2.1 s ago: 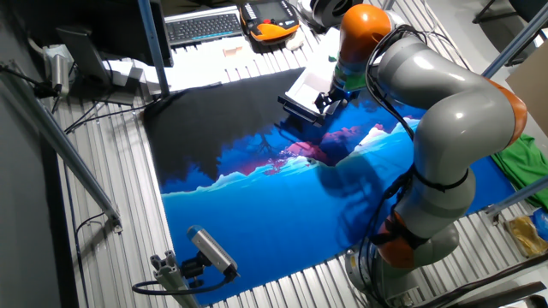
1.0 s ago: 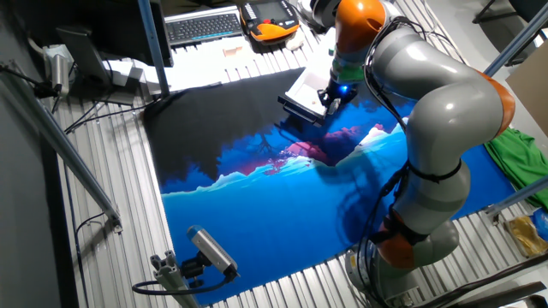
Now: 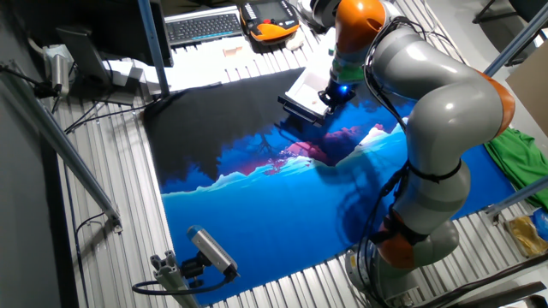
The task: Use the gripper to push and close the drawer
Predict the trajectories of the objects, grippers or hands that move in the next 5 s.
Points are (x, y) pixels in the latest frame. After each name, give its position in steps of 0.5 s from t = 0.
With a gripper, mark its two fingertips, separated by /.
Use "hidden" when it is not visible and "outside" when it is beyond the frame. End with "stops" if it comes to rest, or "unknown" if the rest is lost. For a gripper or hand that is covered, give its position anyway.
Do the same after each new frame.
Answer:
gripper: (330, 109)/(330, 109) (328, 108)/(328, 108) (323, 107)/(323, 107) (319, 108)/(319, 108) (314, 110)/(314, 110) (308, 112)/(308, 112) (305, 114)/(305, 114) (303, 114)/(303, 114) (300, 114)/(300, 114) stops

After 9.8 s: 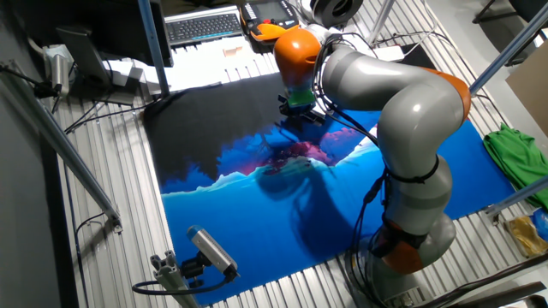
white drawer with black front: (314, 94) (316, 92) (317, 92) (318, 90) (318, 89) (319, 88) stops
gripper: (297, 116)/(297, 116) (298, 114)/(298, 114) (299, 113)/(299, 113) (301, 112)/(301, 112) (302, 111)/(302, 111) (303, 110)/(303, 110) stops

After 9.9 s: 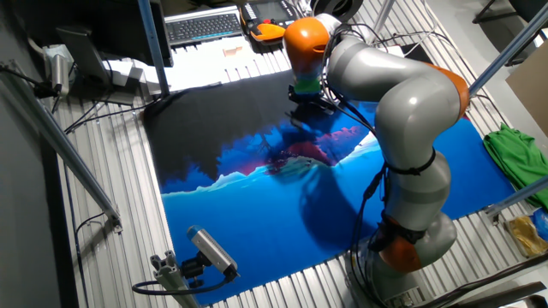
white drawer with black front: (324, 83) (325, 80) (327, 78) (330, 74) (331, 73) stops
gripper: (305, 104)/(305, 104) (306, 102)/(306, 102) (310, 97)/(310, 97) (314, 93)/(314, 93) (317, 90)/(317, 90) (319, 86)/(319, 86) (319, 86)/(319, 86) (321, 84)/(321, 84) (320, 81)/(320, 81) stops

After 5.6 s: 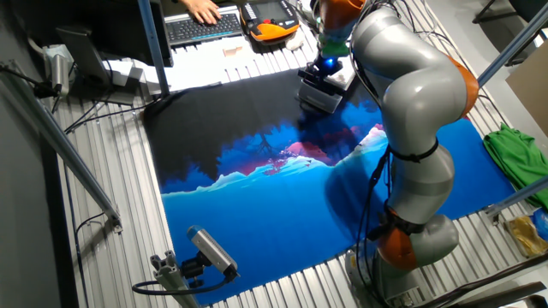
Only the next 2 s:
gripper: (319, 80)/(319, 80) (329, 74)/(329, 74) stops

